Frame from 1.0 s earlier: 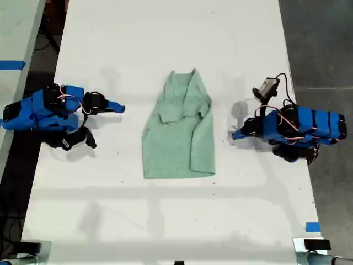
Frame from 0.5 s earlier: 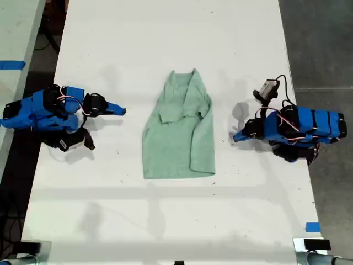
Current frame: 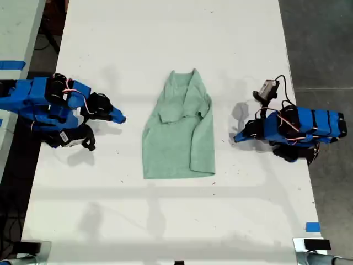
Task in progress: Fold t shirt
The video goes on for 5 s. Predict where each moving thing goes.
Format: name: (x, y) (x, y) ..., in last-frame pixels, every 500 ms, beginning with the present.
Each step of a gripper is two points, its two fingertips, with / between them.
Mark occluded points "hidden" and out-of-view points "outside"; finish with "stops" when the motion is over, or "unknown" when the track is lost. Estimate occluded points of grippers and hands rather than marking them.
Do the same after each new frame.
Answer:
green t-shirt: (180, 130) (180, 130) (175, 131) (170, 133) (174, 132) (177, 130) stops
robot's left gripper: (124, 122)/(124, 122) (138, 143)/(149, 142) (143, 151)/(148, 150) (138, 148)/(138, 148) (153, 143)/(153, 143) (173, 144)/(175, 145) (169, 139)/(179, 139) (151, 116)/(151, 116) (133, 122)/(133, 122) (126, 116)/(127, 116) (126, 116)/(126, 116)

